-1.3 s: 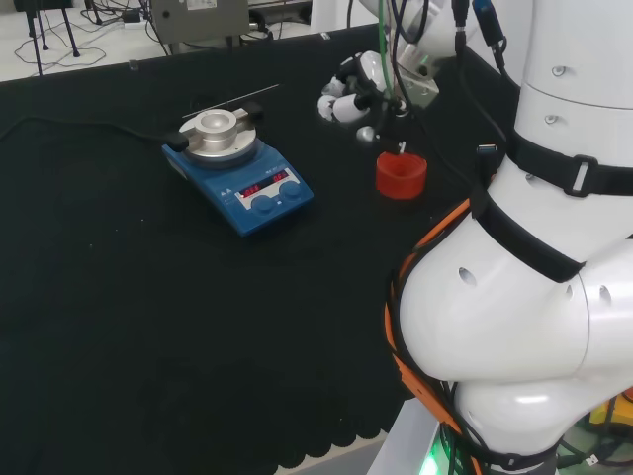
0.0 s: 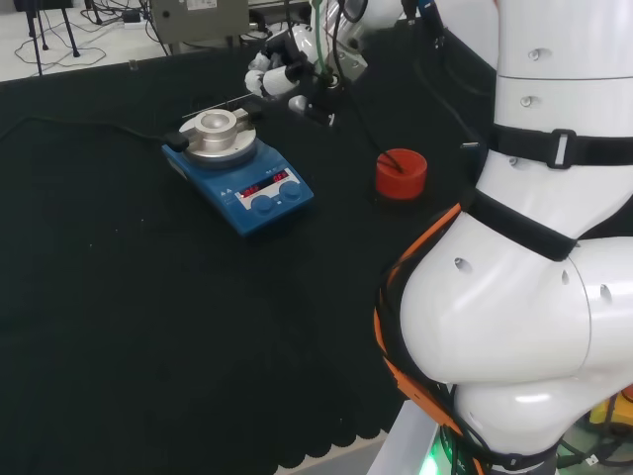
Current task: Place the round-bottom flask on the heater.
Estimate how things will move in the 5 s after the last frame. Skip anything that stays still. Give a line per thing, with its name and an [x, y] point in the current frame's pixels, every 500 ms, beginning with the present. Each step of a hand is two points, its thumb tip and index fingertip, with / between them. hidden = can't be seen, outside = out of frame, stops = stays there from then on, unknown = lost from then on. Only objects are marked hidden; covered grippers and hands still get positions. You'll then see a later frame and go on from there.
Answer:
round-bottom glass flask: [261, 88] [239, 93] [218, 97] [211, 101] [206, 107] [209, 113] stops
five-fingered robot hand: [295, 104]/[254, 84] [275, 106]/[232, 88] [255, 109]/[211, 92] [247, 113]/[203, 97] [242, 117]/[198, 102] [247, 120]/[202, 106] [253, 120]/[209, 105] [259, 120]/[215, 105] stops

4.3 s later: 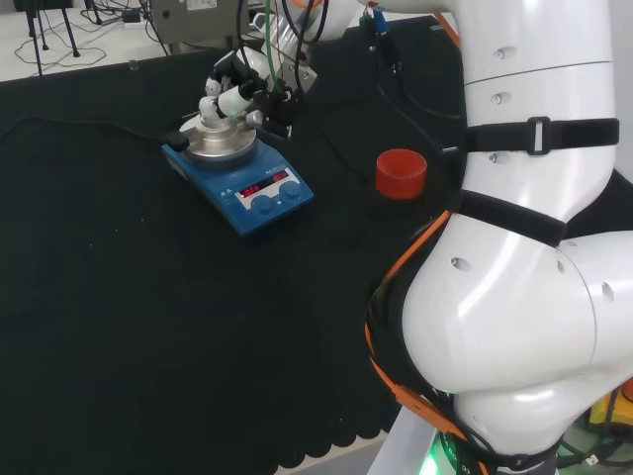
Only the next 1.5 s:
five-fingered robot hand: [252, 119]/[209, 107] [257, 117]/[211, 105] [261, 116]/[214, 103] [266, 115]/[217, 101]

